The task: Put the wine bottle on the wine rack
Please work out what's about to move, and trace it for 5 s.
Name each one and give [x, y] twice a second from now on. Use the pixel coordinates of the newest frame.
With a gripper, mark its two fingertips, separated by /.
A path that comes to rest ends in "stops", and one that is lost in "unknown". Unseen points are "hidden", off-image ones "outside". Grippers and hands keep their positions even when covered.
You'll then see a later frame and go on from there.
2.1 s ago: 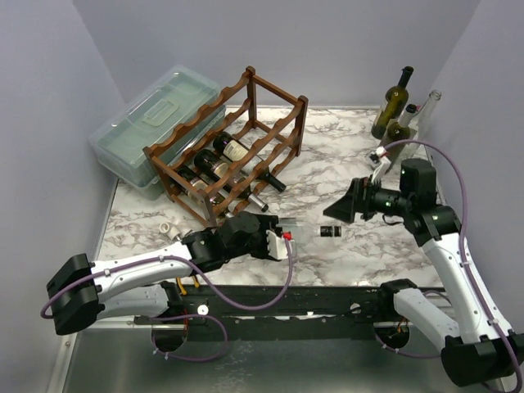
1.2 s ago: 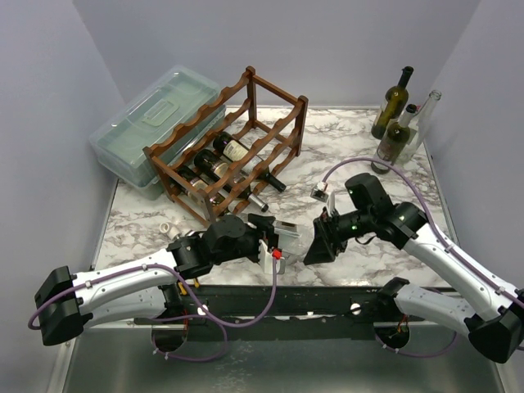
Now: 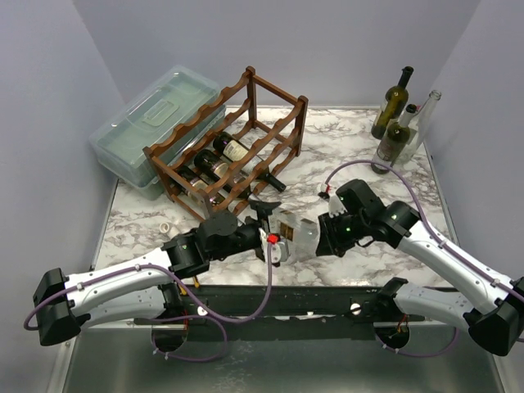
clear square glass bottle: [298, 231] [315, 199] [314, 179] [308, 170] [304, 170] [301, 169] [295, 162] [282, 151] [269, 142] stops
robot's left gripper: [282, 204]/[287, 238] [245, 166]/[271, 193] [205, 154]/[241, 169] [195, 152]/[232, 165] [195, 152]/[232, 165] [198, 152]/[235, 165] [200, 152]/[237, 166] [202, 152]/[238, 166] [205, 153]/[241, 167] stops
robot's right gripper: [318, 252]/[325, 249] [333, 225]/[341, 224] [324, 200]/[332, 199] [320, 195]/[327, 193] [317, 195]/[324, 192] [316, 192]/[323, 190] [308, 181]/[315, 178] [297, 171]/[302, 168] [294, 170]/[302, 163] [299, 174]/[311, 164] [300, 166]/[305, 161]

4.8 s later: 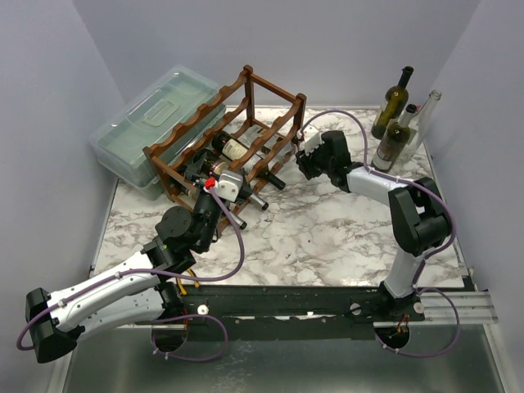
green bottle with brown label: [393, 142] [393, 142] [393, 142] [393, 142] [393, 142] [393, 142] [393, 142] [393, 142] [393, 142] [386, 145] [343, 171]
robot's left gripper: [208, 153]/[243, 167] [208, 153]/[243, 167] [208, 153]/[243, 167] [209, 153]/[243, 168] [211, 154]/[245, 168] [211, 154]/[245, 168] [211, 154]/[245, 168] [211, 154]/[245, 168] [211, 154]/[245, 168] [219, 154]/[253, 171] [255, 164]/[281, 190]
robot's right gripper: [301, 168]/[309, 160] [299, 165]/[304, 161] [297, 165]/[301, 160] [295, 165]/[299, 161] [300, 171]/[309, 162] [313, 156]/[334, 145] [347, 103]/[374, 108] [404, 93]/[431, 108] [401, 109]/[426, 121] [399, 124]/[407, 127] [353, 144]/[360, 146]

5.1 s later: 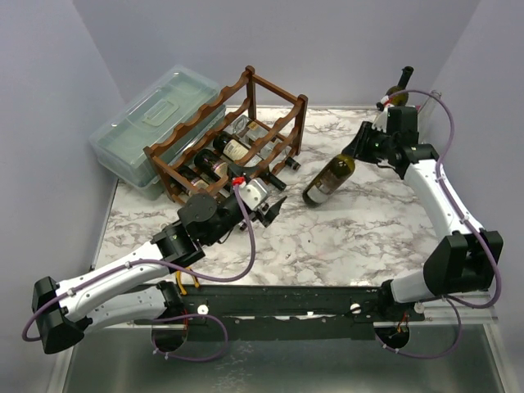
green bottle with brown label: [332, 177] [300, 222] [295, 211] [293, 208] [286, 211] [274, 222] [270, 230] [269, 233] [283, 225] [273, 221] [267, 214]
robot's left gripper: [262, 167]/[287, 195] [285, 186]/[306, 213] [291, 196]/[308, 224] [284, 193]/[299, 214] [273, 194]/[284, 217] [273, 208]/[274, 232] [274, 215]/[271, 238] [275, 217]/[272, 241] [269, 189]/[282, 223] [182, 148]/[221, 155] [182, 150]/[220, 154]
robot's right gripper: [345, 152]/[352, 154] [321, 195]/[325, 198] [317, 183]/[320, 186] [316, 179]/[319, 182] [316, 186]/[327, 188] [305, 233]/[317, 229] [300, 253]/[309, 246] [303, 253]/[305, 251] [310, 248]/[315, 245] [302, 244]/[306, 242] [294, 237]/[298, 235]

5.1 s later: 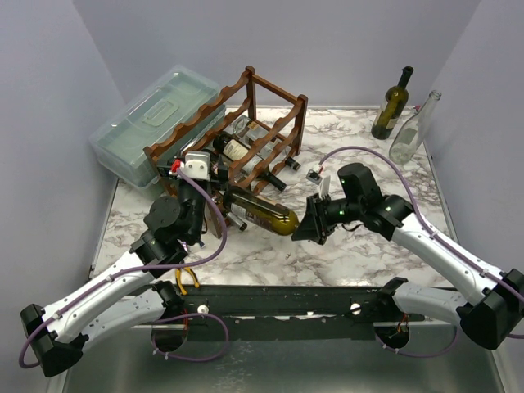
green bottle with brown label: [265, 213] [253, 205] [236, 197] [219, 190] [207, 179] [203, 172] [201, 168] stops
robot's right gripper: [293, 236]/[297, 234] [284, 230]/[287, 228] [261, 224]/[264, 222] [243, 215]/[247, 212] [232, 207]/[235, 205] [228, 199]/[232, 198] [228, 198]/[232, 195] [224, 197]/[234, 189] [237, 209]/[246, 202] [235, 204]/[243, 199] [258, 189]/[274, 180]

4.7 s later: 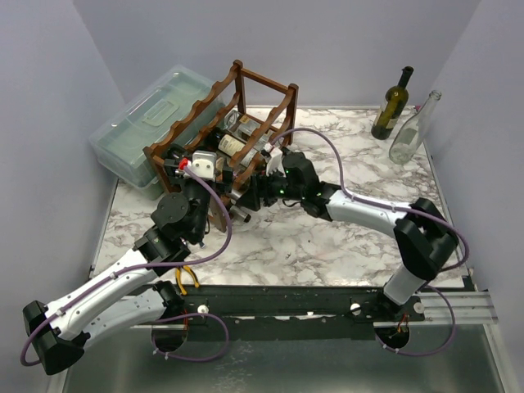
green bottle with white label: [391, 107] [391, 107] [391, 107] [391, 107] [391, 107] [391, 107] [378, 110] [347, 140] [323, 193] [314, 212] [309, 219]
robot's left gripper: [188, 152]/[225, 157] [189, 151]/[226, 156] [188, 151]/[225, 157] [186, 152]/[223, 156] [187, 152]/[224, 157] [188, 152]/[225, 157] [193, 152]/[229, 159] [197, 153]/[232, 160] [221, 155]/[253, 167] [284, 183]/[305, 204] [298, 213]/[315, 237]
robot's right gripper: [238, 202]/[250, 194] [284, 179]/[303, 175] [362, 109]/[386, 120] [394, 68]/[420, 83] [398, 62]/[423, 74] [393, 68]/[414, 76] [394, 74]/[402, 76] [344, 109]/[352, 110] [336, 161]/[342, 162] [329, 187]/[334, 189] [329, 184]/[334, 186]

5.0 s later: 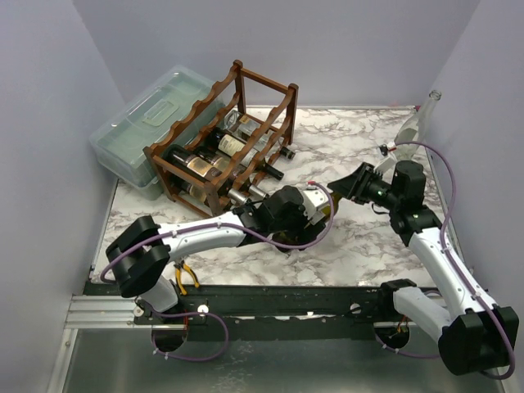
green bottle with white label: [309, 219] [299, 214] [290, 213] [288, 225] [282, 227] [279, 228] [278, 228] [285, 224] [300, 209] [294, 185] [281, 181]
robot's left gripper: [298, 213]/[315, 237] [285, 202]/[298, 223] [269, 201]/[275, 225] [275, 207]/[278, 231] [273, 207]/[275, 231] [274, 209]/[275, 232] [275, 209]/[275, 232] [277, 207]/[279, 238] [266, 184]/[285, 217] [177, 149]/[216, 152] [173, 150]/[210, 151]
robot's right gripper: [329, 184]/[334, 186] [328, 181]/[333, 183] [330, 173]/[346, 171] [310, 227]/[323, 210] [310, 244]/[321, 229] [306, 250]/[315, 240] [306, 253]/[313, 245] [313, 249]/[317, 245] [327, 239]/[333, 235] [319, 214]/[325, 211] [303, 212]/[309, 208]

